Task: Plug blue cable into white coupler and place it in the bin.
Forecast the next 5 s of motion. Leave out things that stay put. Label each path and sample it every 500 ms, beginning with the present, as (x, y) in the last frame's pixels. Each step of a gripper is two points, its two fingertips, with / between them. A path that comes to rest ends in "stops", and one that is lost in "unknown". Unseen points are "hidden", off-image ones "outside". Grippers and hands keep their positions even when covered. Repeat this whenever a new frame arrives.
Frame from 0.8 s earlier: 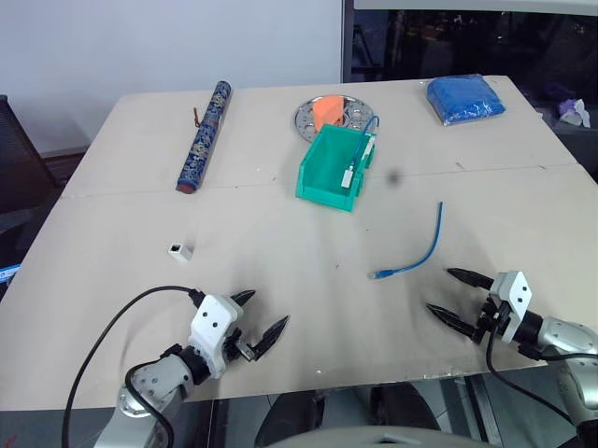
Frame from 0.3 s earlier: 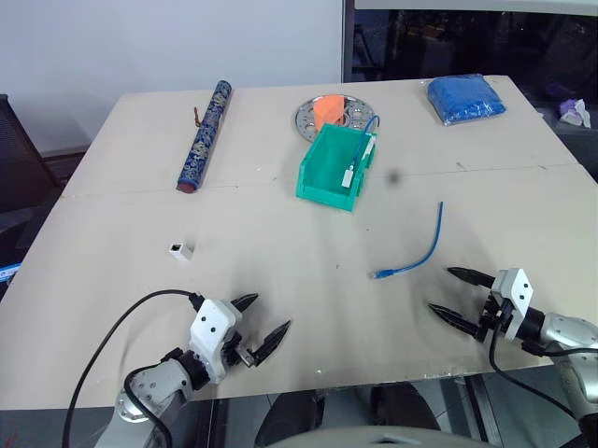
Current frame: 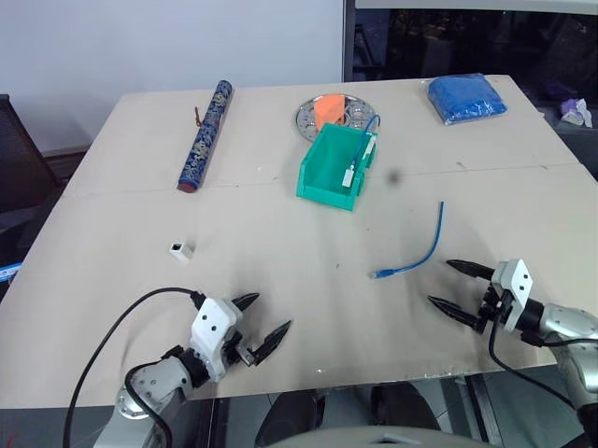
blue cable: (424, 254) (424, 254) (400, 249) (376, 244) (374, 241) (373, 225) (373, 205) (374, 192) (386, 185) (391, 183) (392, 181)
white coupler: (180, 252) (177, 252) (172, 255) (167, 259) (163, 260) (162, 260) (162, 260) (162, 260) (162, 260) (168, 256) (170, 255)
left gripper: (260, 294)/(292, 320) (283, 282)/(297, 330) (282, 271)/(295, 316) (280, 259)/(293, 302) (312, 243)/(320, 279) (328, 232)/(333, 257) (339, 221)/(342, 233) (344, 216)/(346, 220) (328, 217)/(337, 225) (174, 253)/(209, 250) (147, 260)/(181, 258)
right gripper: (445, 261)/(427, 297) (394, 250)/(390, 292) (364, 245)/(362, 276) (335, 241)/(335, 260) (380, 243)/(367, 279) (378, 234)/(366, 262) (364, 218)/(355, 234) (352, 207)/(346, 214) (353, 202)/(348, 207) (357, 202)/(352, 206) (357, 200)/(352, 204)

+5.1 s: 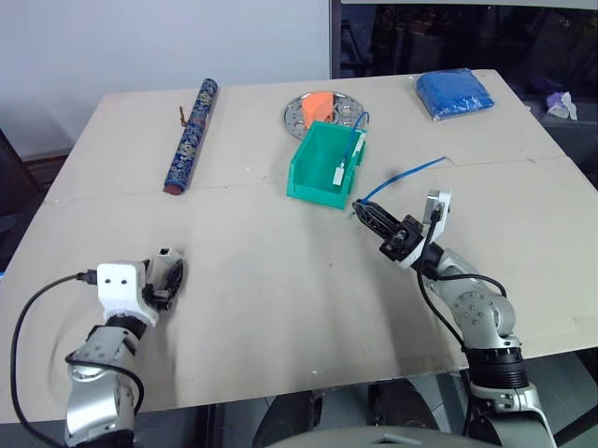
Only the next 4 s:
blue cable: (392, 180) (393, 181) (364, 168) (358, 201) (351, 202) (350, 184) (348, 105) (339, 101) (338, 126)
white coupler: (170, 255) (175, 254) (310, 254) (330, 262) (329, 264) (327, 251) (318, 180) (311, 169) (306, 181)
left gripper: (149, 259)/(181, 259) (179, 243)/(193, 244) (328, 249)/(332, 261) (344, 262)/(348, 275) (344, 263)/(348, 276) (334, 256)/(341, 270) (285, 217)/(310, 235) (261, 213)/(294, 231) (255, 233)/(289, 251)
right gripper: (357, 200)/(352, 203) (358, 201)/(353, 204) (323, 216)/(320, 224) (328, 248)/(326, 258) (326, 250)/(324, 259) (323, 235)/(321, 244) (319, 154)/(314, 162) (340, 143)/(326, 155) (400, 163)/(374, 184)

